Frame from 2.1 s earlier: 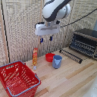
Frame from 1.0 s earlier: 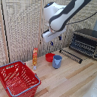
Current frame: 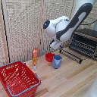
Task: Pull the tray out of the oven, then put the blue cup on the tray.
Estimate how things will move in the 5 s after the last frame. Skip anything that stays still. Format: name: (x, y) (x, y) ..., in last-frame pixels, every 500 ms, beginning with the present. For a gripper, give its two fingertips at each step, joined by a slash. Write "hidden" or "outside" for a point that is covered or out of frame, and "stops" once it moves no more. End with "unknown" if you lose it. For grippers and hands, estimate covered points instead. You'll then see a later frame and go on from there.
gripper: (68, 40)/(63, 47) (76, 37)/(70, 44) (82, 38)/(76, 44) (86, 40)/(80, 45) (85, 44)/(80, 49) (85, 44)/(81, 49) (84, 44)/(83, 46) (84, 45)/(83, 45) (82, 45)/(82, 46) (82, 46)/(81, 46) (81, 45)/(81, 46)

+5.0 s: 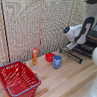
grey metal oven tray: (87, 43) (83, 45) (81, 46) stops
gripper: (81, 45)/(81, 46) (76, 47)/(75, 47) (73, 48)/(72, 49) (73, 47)/(69, 51) (76, 41)/(70, 47) (78, 40)/(71, 45) (77, 42)/(70, 46) (77, 44)/(68, 46) (73, 45)/(64, 46) (69, 49)/(60, 50) (69, 54)/(60, 54)

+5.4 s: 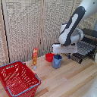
blue cup: (57, 61) (59, 61) (60, 61) (60, 56) (58, 45) (62, 38) (70, 34) (74, 36) (77, 39) (79, 41) (80, 42)
gripper: (70, 57)/(61, 57) (69, 60)/(64, 60) (66, 60)/(66, 60) (66, 55)/(65, 55) (64, 45)/(63, 45) (66, 38)/(66, 38) (76, 33)/(76, 33) (80, 36)/(80, 36) (83, 39)/(83, 39) (86, 40)/(85, 40) (87, 41)/(86, 41)

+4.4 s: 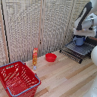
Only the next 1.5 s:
gripper: (86, 40)/(85, 40) (87, 41)/(86, 41) (89, 39)/(86, 39) (94, 33)/(86, 32)

